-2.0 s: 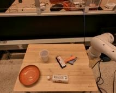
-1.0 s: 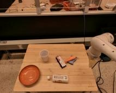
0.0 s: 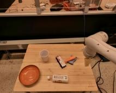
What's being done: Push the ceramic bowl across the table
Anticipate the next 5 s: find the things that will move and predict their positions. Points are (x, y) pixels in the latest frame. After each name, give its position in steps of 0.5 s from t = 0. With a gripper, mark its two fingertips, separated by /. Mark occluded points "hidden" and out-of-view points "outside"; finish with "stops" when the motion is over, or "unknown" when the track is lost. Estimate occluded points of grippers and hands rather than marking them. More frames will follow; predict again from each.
robot's right gripper: (85, 66)/(80, 53) (76, 64)/(71, 51) (68, 64)/(62, 52) (63, 65)/(57, 53) (56, 67)/(50, 55) (52, 66)/(47, 58) (49, 64)/(48, 63) (48, 66)/(46, 63) (47, 67)/(44, 63) (46, 67)/(42, 63) (47, 70)/(38, 60)

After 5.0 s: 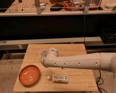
robot's right gripper: (47, 70)/(38, 60) (44, 69)/(37, 62) (42, 69)/(36, 63) (41, 69)/(34, 63) (39, 70)/(33, 65) (34, 68)/(33, 68) (33, 70)/(32, 69) (35, 70)/(34, 69) (37, 70)/(37, 69) (36, 71)/(36, 71) (35, 72)/(35, 71)

